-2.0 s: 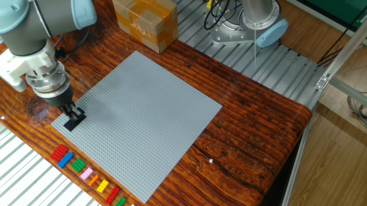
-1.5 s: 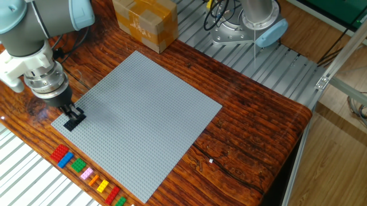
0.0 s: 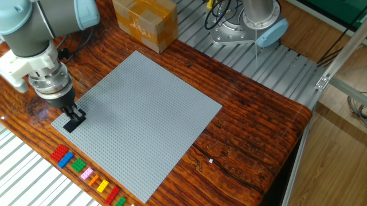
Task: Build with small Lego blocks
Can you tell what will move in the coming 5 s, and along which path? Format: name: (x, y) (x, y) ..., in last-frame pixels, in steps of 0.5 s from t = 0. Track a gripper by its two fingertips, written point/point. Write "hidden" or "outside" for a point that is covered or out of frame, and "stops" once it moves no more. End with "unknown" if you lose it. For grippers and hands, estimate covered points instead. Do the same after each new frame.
gripper: (78, 123)/(78, 123) (77, 123)/(77, 123) (77, 118)/(77, 118) (73, 120)/(73, 120) (68, 122)/(68, 122) (68, 125)/(68, 125) (67, 131)/(67, 131) (67, 132)/(67, 132) (69, 121)/(69, 121) (67, 114)/(66, 113) (61, 123)/(53, 116)

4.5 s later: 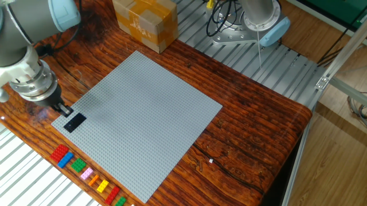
gripper: (66, 114)/(64, 113) (60, 124)/(52, 117) (56, 137)/(46, 130) (52, 146)/(42, 139) (53, 152)/(43, 145) (55, 155)/(45, 147) (57, 156)/(48, 148) (59, 156)/(49, 149) (61, 156)/(51, 149) (62, 156)/(52, 148) (64, 156)/(53, 148)

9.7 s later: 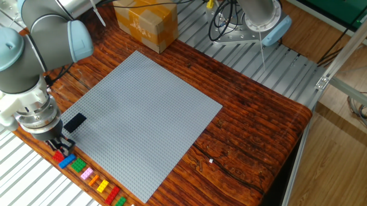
wide red Lego brick: (63, 153) (62, 153) (60, 153) (60, 147) (59, 142) (61, 137) (71, 137) (77, 135) (81, 134) (83, 132) (84, 130)
gripper: (67, 156)/(55, 149) (66, 157)/(54, 150) (63, 156)/(56, 152) (55, 148)/(54, 148) (52, 140)/(51, 140) (61, 140)/(60, 139) (70, 138)/(70, 138) (79, 137)/(79, 136) (81, 135)/(80, 135) (83, 132)/(82, 132) (82, 131)/(82, 131)

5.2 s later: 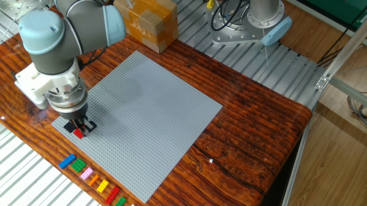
wide red Lego brick: (84, 130) (84, 130) (84, 128) (83, 128) (80, 131) (79, 133) (79, 133) (77, 133) (75, 133) (75, 132) (77, 129)
gripper: (82, 131)/(82, 130) (84, 132)/(83, 131) (85, 130)/(81, 127) (85, 131)/(78, 127) (84, 134)/(76, 128) (82, 138)/(73, 131) (82, 138)/(73, 132) (79, 138)/(71, 131) (76, 137)/(70, 131) (77, 135)/(72, 130) (78, 132)/(75, 129)

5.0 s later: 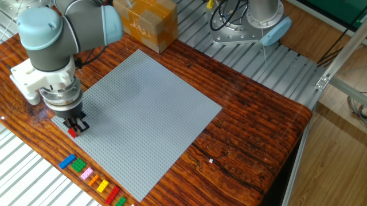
gripper: (78, 132)/(75, 129) (80, 130)/(77, 127) (81, 131)/(79, 128) (83, 131)/(80, 127) (86, 132)/(79, 126) (87, 133)/(78, 125) (87, 133)/(78, 125) (87, 132)/(78, 125) stops

